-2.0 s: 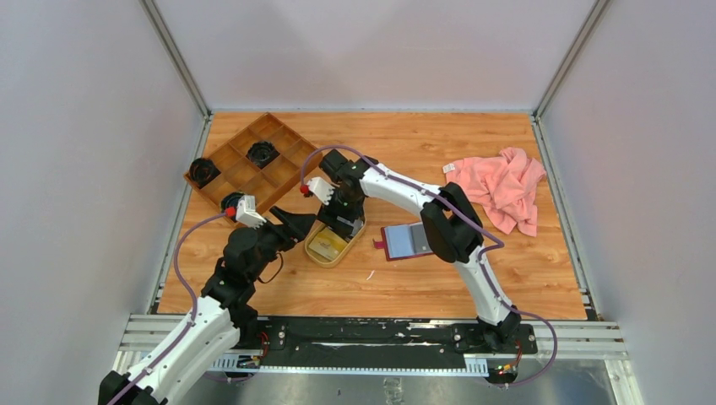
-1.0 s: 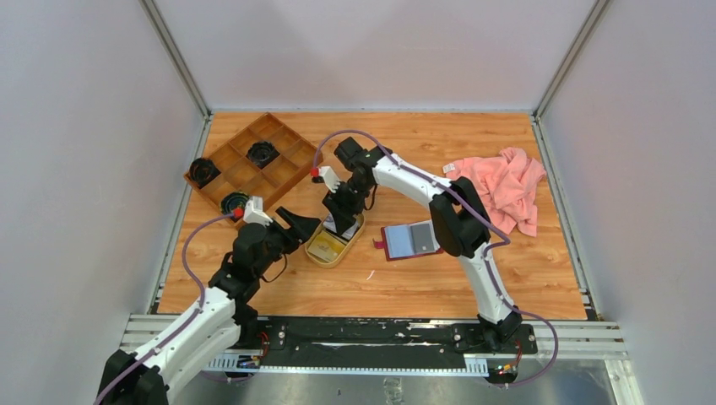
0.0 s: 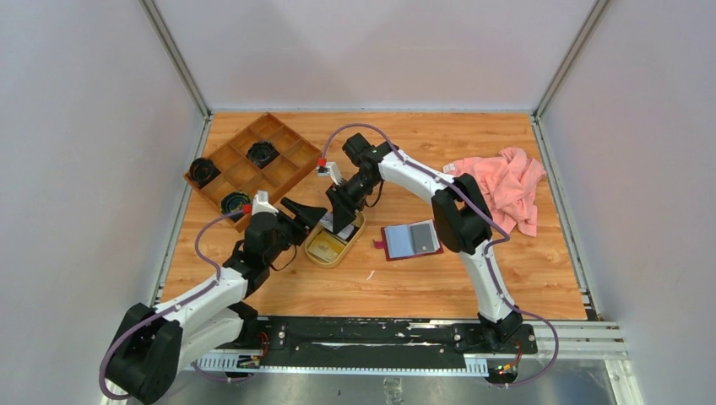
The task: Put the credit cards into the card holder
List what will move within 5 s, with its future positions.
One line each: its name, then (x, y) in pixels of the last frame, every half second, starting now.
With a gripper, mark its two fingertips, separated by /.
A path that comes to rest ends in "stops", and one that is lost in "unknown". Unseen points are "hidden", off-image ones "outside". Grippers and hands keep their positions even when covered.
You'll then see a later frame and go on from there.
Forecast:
robot's left gripper: (315, 222)/(324, 209) (323, 226)/(330, 215) (330, 222)/(334, 214) (331, 221)/(333, 218) (331, 222)/(333, 218) (331, 221)/(333, 217) (331, 220)/(332, 218) (332, 223)/(335, 219) (340, 220)/(341, 218) stops

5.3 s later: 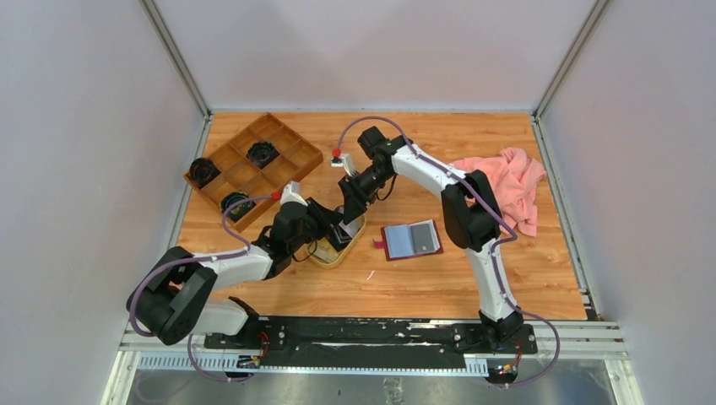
robot's left gripper: (340, 217)/(343, 215) (346, 213)/(346, 213) (341, 214)/(342, 213) (337, 220)/(345, 219) (326, 225)/(340, 222) (330, 234)/(343, 229) (338, 231)/(349, 225) (345, 227)/(349, 222) (342, 224)/(347, 219) (343, 229)/(346, 226) (348, 223)/(354, 217)

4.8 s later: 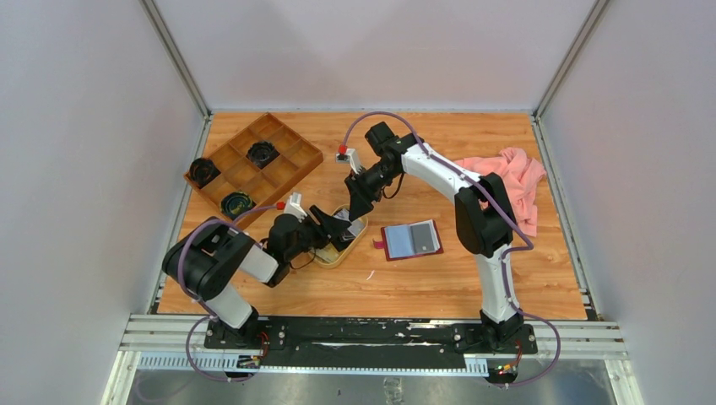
robot's left gripper: (342, 228)/(349, 222) (347, 225)/(352, 220) (342, 228)/(348, 222) (348, 222)/(354, 216) (342, 227)/(348, 221) (341, 225)/(346, 221) (342, 223)/(345, 220) (342, 224)/(343, 223) (338, 230)/(338, 230) (334, 233)/(334, 233) (333, 236)/(333, 236)
robot's right gripper: (350, 220)/(353, 213) (350, 220)/(353, 213) (349, 220)/(353, 213) (349, 220)/(353, 213) (349, 220)/(353, 213) (349, 220)/(353, 213) (349, 220)/(353, 213) (349, 220)/(353, 213) (349, 220)/(353, 213) (348, 221)/(351, 214) (341, 230)/(343, 227)

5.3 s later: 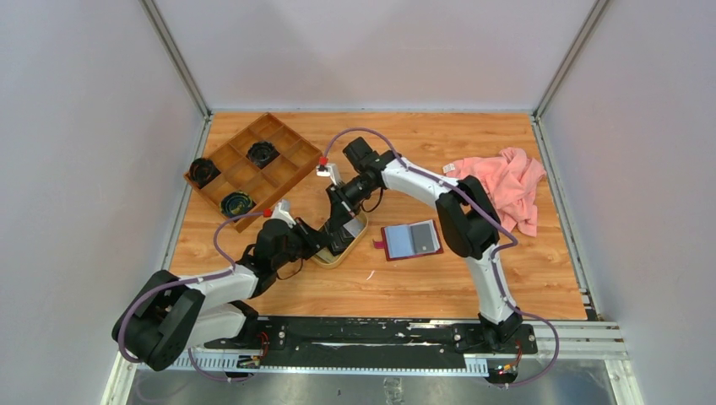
black credit card: (337, 236) (336, 237) (333, 237) (332, 234) (343, 233) (369, 231) (371, 224) (372, 217) stops
robot's left gripper: (333, 238)/(333, 238) (331, 240)/(331, 240) (330, 242)/(330, 242) (324, 237)/(324, 237) (333, 231)/(333, 231) (363, 235)/(363, 235) (365, 224)/(365, 224) (362, 216)/(365, 219) (351, 202)/(362, 217) (367, 204)/(371, 211) (372, 205)/(372, 205)
robot's right gripper: (330, 230)/(330, 230) (328, 234)/(328, 234) (332, 233)/(332, 233) (332, 218)/(332, 212) (375, 216)/(374, 206) (387, 229)/(386, 214) (384, 229)/(381, 218) (377, 229)/(377, 229) (377, 230)/(377, 230) (378, 233)/(378, 233) (392, 228)/(391, 217)

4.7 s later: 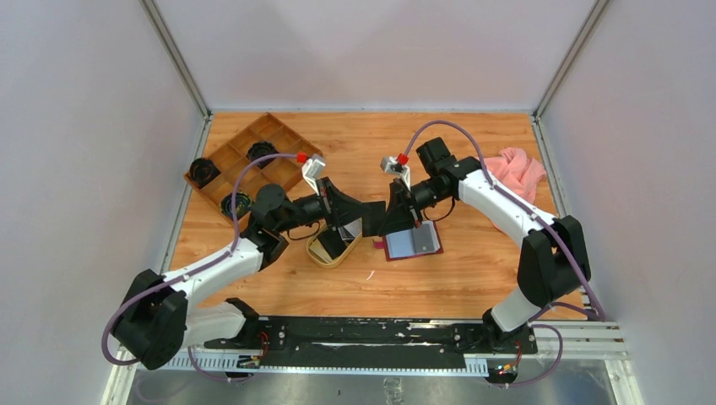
black credit card: (374, 218) (378, 216) (385, 220) (393, 224) (397, 226) (399, 229) (401, 230) (401, 230) (402, 232) (404, 236) (406, 238)
robot's left gripper: (371, 209)/(371, 209) (376, 206)/(376, 206) (383, 212)/(383, 212) (389, 215)/(389, 215) (393, 218)/(393, 218) (395, 220)/(395, 220) (397, 221)/(397, 221) (397, 222)/(397, 222) (399, 224)/(399, 224) (401, 228)/(401, 228) (400, 231)/(400, 231)
robot's right gripper: (378, 234)/(378, 233) (407, 213)/(408, 207) (414, 219)/(414, 219) (418, 223)/(418, 223) stops

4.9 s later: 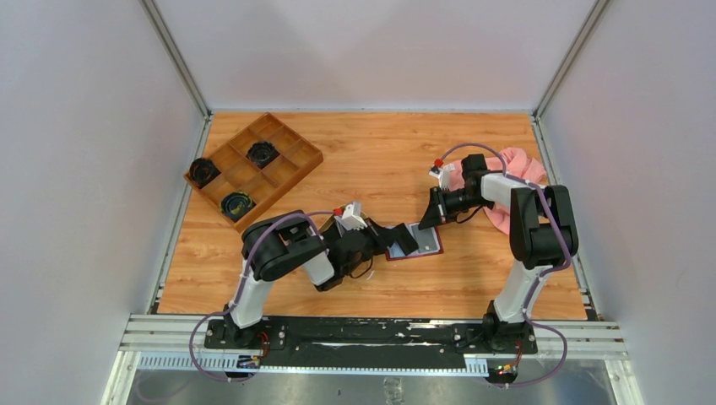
black credit card: (405, 238) (407, 238) (410, 241) (413, 243) (414, 244) (415, 245) (419, 246) (422, 246) (423, 247) stops
red card holder with clear sleeves: (411, 239) (412, 241) (414, 243) (417, 245) (417, 245) (419, 246) (422, 247) (425, 248) stops
robot's left gripper: (399, 231)/(399, 231) (403, 231)/(403, 231) (409, 234)/(409, 234) (409, 235)/(409, 235) (412, 237)/(412, 237) (414, 237)/(414, 237) (417, 238)/(417, 238) (421, 239)/(421, 239) (421, 239)/(421, 239) (423, 240)/(423, 240) (426, 242)/(427, 242)
robot's right gripper: (419, 227)/(419, 227) (420, 226)/(420, 226) (420, 227)/(420, 227) (423, 230)/(423, 230) (424, 231)/(424, 231) (424, 231)/(424, 231) (424, 231)/(424, 231) (434, 217)/(434, 217) (449, 234)/(452, 231) (448, 239)/(451, 237) (447, 240)/(449, 238)

